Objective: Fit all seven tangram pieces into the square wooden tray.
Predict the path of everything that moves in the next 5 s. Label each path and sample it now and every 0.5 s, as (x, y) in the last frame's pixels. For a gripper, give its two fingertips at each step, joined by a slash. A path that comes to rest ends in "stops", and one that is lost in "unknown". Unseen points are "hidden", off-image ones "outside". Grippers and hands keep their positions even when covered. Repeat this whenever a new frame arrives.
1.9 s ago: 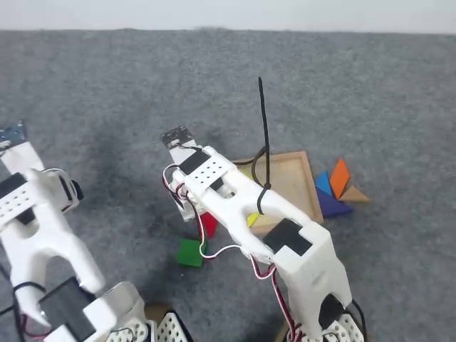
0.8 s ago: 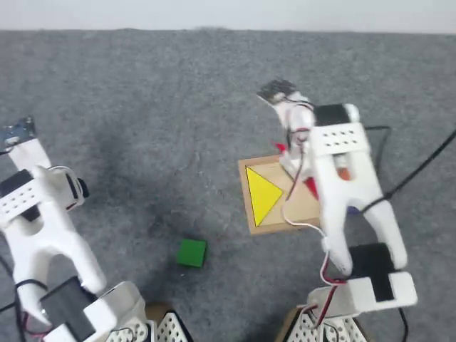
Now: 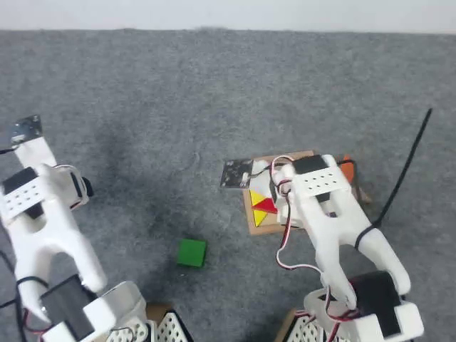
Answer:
red large triangle: (282, 204) (284, 214) (289, 212) (289, 212) (289, 212) (289, 212) (286, 212) (256, 219) (247, 227) (244, 229) (244, 229)
yellow large triangle: (262, 194) (262, 194) (262, 194) (262, 194) (262, 194) (262, 194) (259, 195) (229, 203) (223, 208) stops
square wooden tray: (284, 192) (284, 192) (284, 192) (284, 192) (284, 192) (284, 192) (281, 193) (251, 202) (246, 208) stops
left gripper: (91, 192)/(88, 184) (91, 192)/(88, 184) (93, 194)/(89, 186) (93, 194)/(89, 186) (95, 196)/(91, 187) (98, 197)/(95, 188) (98, 197)/(95, 188) (98, 197)/(95, 188) (113, 208)/(103, 207) (134, 230)/(123, 225) (157, 261)/(150, 240)
right gripper: (289, 213)/(291, 194) (289, 224)/(286, 204) (295, 224)/(288, 202) (314, 201)/(320, 183) (315, 182)/(330, 171) (304, 176)/(318, 171) (303, 178)/(318, 174) (278, 183)/(291, 181) (299, 186)/(315, 184) (316, 196)/(331, 194) (328, 211)/(343, 210)

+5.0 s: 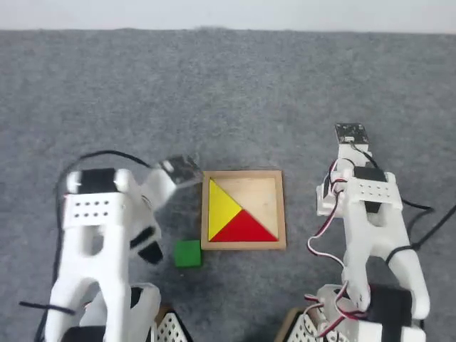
green square: (188, 254) (189, 255) (189, 256) (190, 256) (184, 250) (182, 246) (183, 246) (182, 240) (179, 219) stops
left gripper: (157, 261)/(150, 240) (165, 266)/(161, 243) (174, 271)/(173, 245) (182, 276)/(185, 248) (177, 255)/(174, 234) (177, 252)/(172, 231) (180, 262)/(177, 236) (183, 254)/(177, 230) (179, 216)/(172, 203) (168, 192)/(154, 184) (141, 180)/(129, 180)
right gripper: (328, 211)/(343, 210) (328, 211)/(342, 210) (328, 211)/(342, 210) (328, 211)/(342, 210) (328, 211)/(342, 210) (328, 211)/(342, 210) (328, 211)/(342, 210) (328, 211)/(342, 210) (328, 211)/(342, 210) (329, 206)/(344, 206) (333, 183)/(352, 184)

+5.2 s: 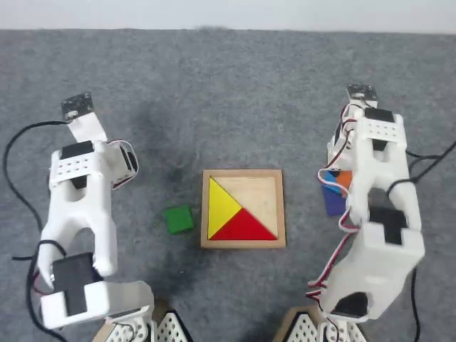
orange parallelogram: (345, 175) (346, 175) (346, 170) (347, 171) (347, 172) (348, 172) (316, 165) (264, 171) (242, 184) (241, 188) (240, 188)
right gripper: (334, 173)/(355, 175) (333, 175)/(356, 177) (336, 164)/(358, 168) (336, 166)/(358, 170) (336, 168)/(358, 172) (339, 169)/(358, 172) (305, 158)/(323, 157) (252, 170)/(269, 162) (231, 187)/(247, 175) (232, 192)/(248, 180) (234, 194)/(249, 181)

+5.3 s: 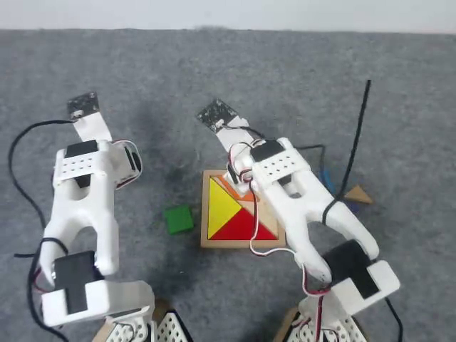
orange parallelogram: (239, 189) (243, 189) (254, 190) (263, 199) (266, 204) (269, 209) (269, 216) stops
right gripper: (236, 195)/(250, 182) (241, 196)/(255, 183) (253, 199)/(267, 186) (263, 212)/(277, 200) (263, 211)/(278, 200) (263, 210)/(279, 200) (271, 229)/(286, 218) (291, 229)/(308, 221) (337, 213)/(353, 207) (345, 204)/(360, 191) (347, 203)/(362, 190)

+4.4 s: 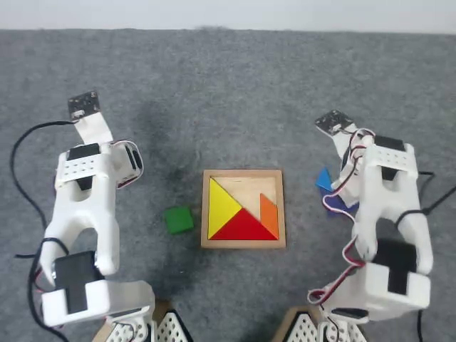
light blue small triangle: (325, 180) (326, 176) (325, 173) (323, 172) (322, 172) (322, 170) (321, 167) (321, 166) (321, 162) (322, 165) (323, 168)
purple medium triangle: (336, 204) (337, 198) (335, 194) (332, 192) (330, 192) (324, 195) (316, 199) (315, 196) (315, 190) (314, 193) (314, 196)
tan small triangle: hidden hidden hidden hidden hidden hidden (331, 185) hidden hidden (341, 197) (349, 199)
right gripper: (345, 204)/(360, 192) (346, 203)/(361, 191) (344, 200)/(359, 186) (343, 198)/(357, 183) (341, 198)/(355, 183) (340, 196)/(353, 183) (339, 193)/(353, 182) (334, 190)/(348, 178) (326, 186)/(340, 174) (328, 189)/(342, 177) (339, 194)/(354, 184)

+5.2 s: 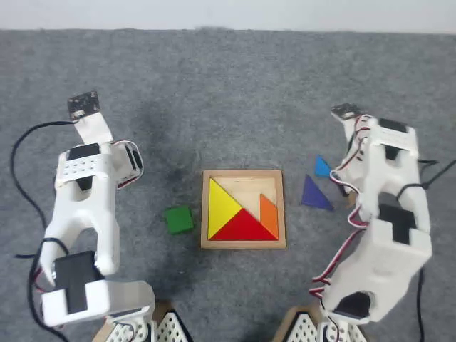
tan small triangle: (355, 199) hidden (355, 205) (344, 203) (342, 204) (340, 205) (338, 205) (338, 206) (337, 206) (333, 206) (333, 206)
left gripper: (135, 175)/(124, 177) (135, 175)/(124, 177) (135, 175)/(124, 177) (136, 175)/(125, 178) (139, 176)/(128, 179) (143, 178)/(131, 180) (145, 179)/(134, 181) (145, 179)/(134, 181) (145, 179)/(134, 181) (150, 178)/(138, 180) (151, 177)/(140, 180)
right gripper: (345, 194)/(359, 186) (338, 190)/(354, 184) (352, 201)/(369, 199) (339, 201)/(357, 198) (336, 203)/(354, 199) (333, 205)/(351, 199) (330, 206)/(349, 200) (328, 205)/(346, 199) (326, 204)/(344, 198) (318, 212)/(336, 206) (319, 214)/(337, 207)

